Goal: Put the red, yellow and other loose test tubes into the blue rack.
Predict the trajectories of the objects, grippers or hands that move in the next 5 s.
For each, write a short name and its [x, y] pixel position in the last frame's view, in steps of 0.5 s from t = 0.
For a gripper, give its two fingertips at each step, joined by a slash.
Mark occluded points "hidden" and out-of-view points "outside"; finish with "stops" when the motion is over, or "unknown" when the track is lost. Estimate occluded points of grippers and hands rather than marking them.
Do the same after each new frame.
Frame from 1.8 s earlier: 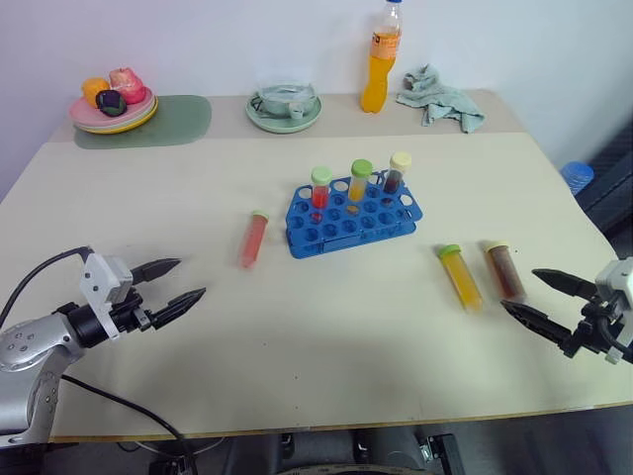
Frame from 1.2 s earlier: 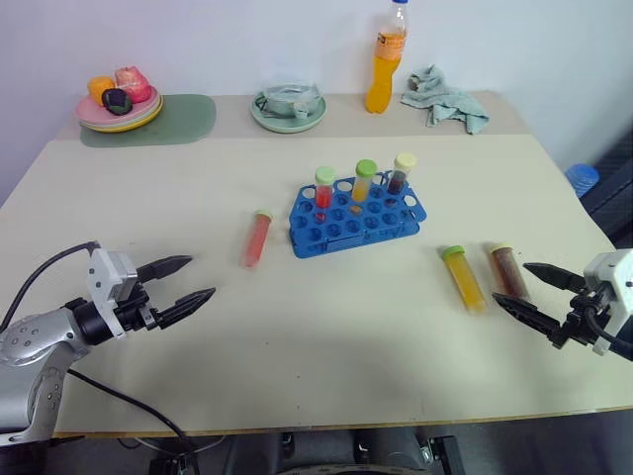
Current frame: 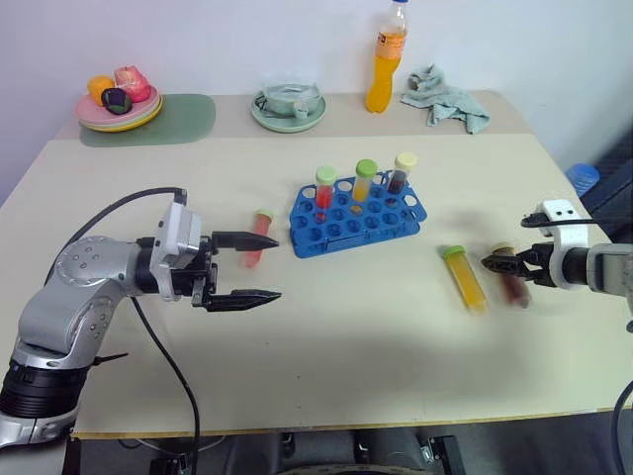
red test tube: [257, 238] [255, 238] [253, 239] [249, 239] [248, 239] [249, 238] [250, 239] [251, 239] [249, 240] [245, 241] [243, 241]
yellow test tube: [465, 278] [463, 277] [460, 276] [452, 275] [462, 272] [473, 271] [470, 272] [460, 274] [453, 274] [448, 273] [444, 272]
brown test tube: [511, 274] [516, 273] [483, 244] [435, 206] [434, 194] [478, 219] [496, 240] [491, 251] [480, 249] [462, 238] [429, 216]
blue test tube rack: [355, 216] [354, 216] [351, 215] [347, 214] [346, 214] [347, 214] [348, 214] [349, 214] [347, 214] [343, 214] [341, 214]
left gripper: [280, 243]/[282, 294] [286, 240]/[289, 291] [259, 252]/[268, 294] [239, 254]/[250, 293] [233, 254]/[245, 293] [240, 253]/[253, 291] [242, 257]/[256, 297] [241, 267]/[254, 308] [243, 268]/[256, 310] [245, 268]/[260, 309] [248, 262]/[263, 303]
right gripper: [481, 261]/[494, 255] [494, 264]/[511, 257] [456, 239]/[475, 227] [418, 195]/[439, 188] [419, 184]/[439, 176] [457, 213]/[476, 201] [472, 237]/[491, 221] [468, 251]/[487, 227] [461, 252]/[477, 227] [445, 240]/[461, 220] [414, 218]/[430, 202]

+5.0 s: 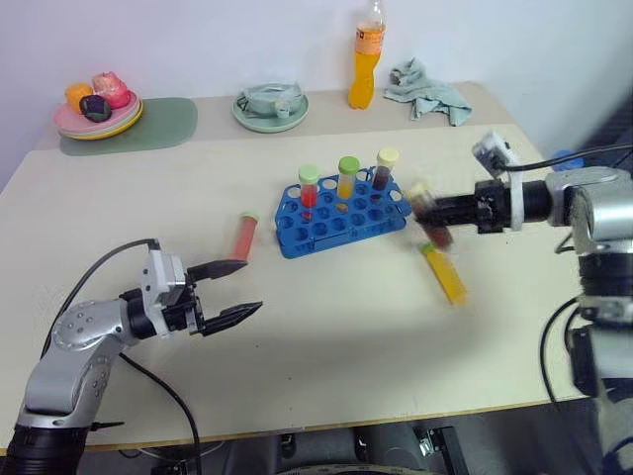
yellow test tube: [444, 272] [441, 275] [438, 278] [437, 281] [436, 282] [446, 278] [486, 273] [519, 270] [499, 271] [459, 277] [433, 283]
brown test tube: [429, 216] [420, 200] [410, 183] [407, 184] [405, 187] [410, 193] [415, 197] stops
blue test tube rack: [341, 214] [343, 214] [345, 215] [345, 216] [345, 216] [351, 217] [357, 218] stops
left gripper: [248, 262]/[263, 303] [261, 242]/[278, 281] [273, 222]/[294, 260] [274, 217]/[295, 255] [273, 218]/[293, 256] [273, 219]/[293, 256] [277, 226]/[295, 263] [279, 238]/[296, 276] [278, 248]/[293, 285] [276, 251]/[291, 287] [275, 253]/[290, 290]
right gripper: [414, 218]/[430, 202] [407, 198]/[426, 188] [400, 179]/[421, 175] [396, 178]/[420, 175] [393, 181]/[420, 177] [401, 180]/[440, 166] [431, 191]/[474, 171] [500, 233]/[522, 224] [525, 242]/[534, 244] [472, 256]/[492, 251] [420, 285]/[451, 268]

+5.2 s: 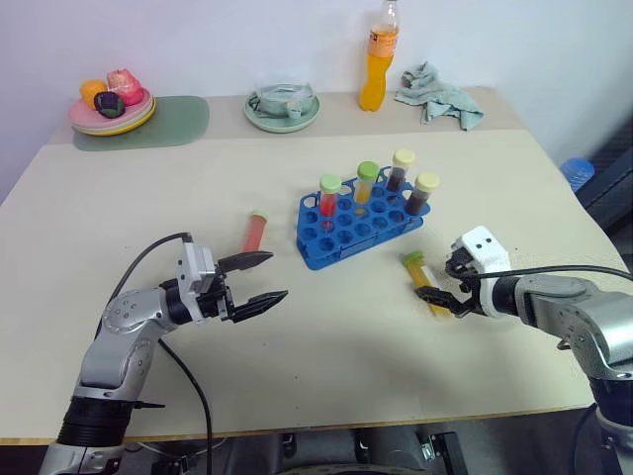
yellow test tube: [427, 284] [426, 285] [424, 285] [424, 281] [430, 282] [450, 287] [449, 290] [449, 290] [449, 290] [388, 226] [379, 188]
left gripper: [274, 254]/[289, 292] [276, 259]/[285, 303] [283, 251]/[290, 299] [286, 249]/[293, 297] [289, 245]/[295, 293] [291, 243]/[298, 291] [291, 245]/[299, 292] [290, 248]/[298, 295] [288, 255]/[297, 302] [279, 248]/[291, 293] [274, 234]/[290, 272]
right gripper: [414, 291]/[446, 271] [408, 281]/[438, 259] [408, 284]/[433, 264] [406, 281]/[422, 266] [412, 282]/[424, 269] [432, 288]/[444, 273] [427, 292]/[443, 267] [429, 307]/[447, 271] [435, 295]/[446, 279] [378, 235]/[395, 216] [365, 185]/[392, 180]

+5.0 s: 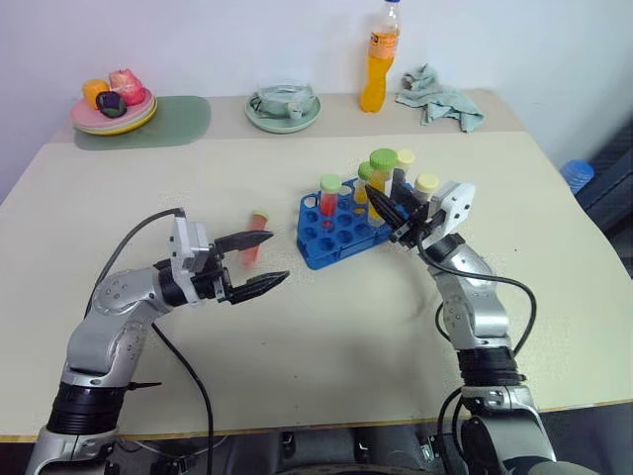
yellow test tube: [379, 188] [374, 196] [375, 197] [375, 199] [377, 201] [377, 214] [379, 211] [384, 211] [389, 211] stops
left gripper: [274, 234]/[290, 272] [268, 208]/[289, 241] [269, 206]/[291, 239] [271, 204]/[292, 237] [271, 202]/[294, 236] [267, 202]/[292, 232] [242, 188]/[273, 208] [218, 205]/[259, 211] [226, 201]/[256, 216] [247, 211]/[280, 224] [250, 222]/[277, 231]
right gripper: [365, 185]/[392, 180] [362, 195]/[387, 191] [363, 196]/[387, 192] [363, 198]/[387, 194] [365, 200]/[389, 196] [357, 204]/[397, 182] [365, 237]/[399, 206] [405, 243]/[431, 197] [403, 230]/[429, 180] [398, 223]/[427, 174] [393, 218]/[426, 170]

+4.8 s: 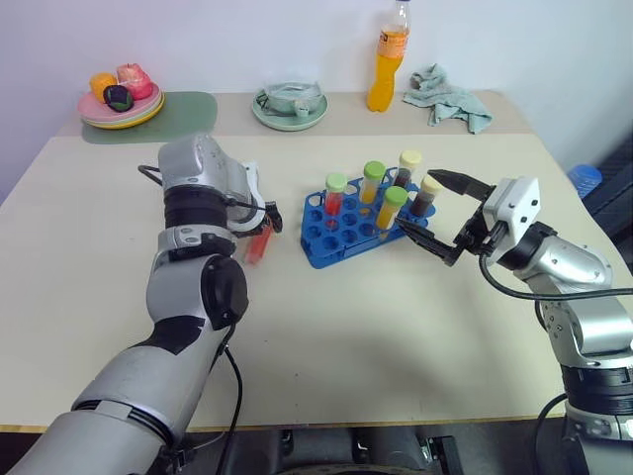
red test tube: [260, 237] [260, 237] [259, 229] [277, 207] [338, 194] [340, 202] [350, 205] [359, 211] [353, 217] stops
left gripper: [247, 220]/[279, 230] [255, 226]/[273, 233] [252, 214]/[270, 222] [274, 199]/[292, 213] [334, 182]/[352, 194] [339, 189]/[355, 201] [349, 194]/[365, 206] [358, 201]/[371, 216] [350, 194]/[368, 221] [298, 201]/[324, 234] [238, 221]/[269, 251]
right gripper: [395, 219]/[427, 171] [390, 216]/[424, 168] [392, 224]/[426, 178] [407, 260]/[443, 227] [419, 277]/[460, 247] [426, 278]/[473, 250] [432, 285]/[480, 260] [436, 301]/[484, 275] [444, 304]/[492, 277] [450, 291]/[497, 264] [454, 277]/[497, 251]

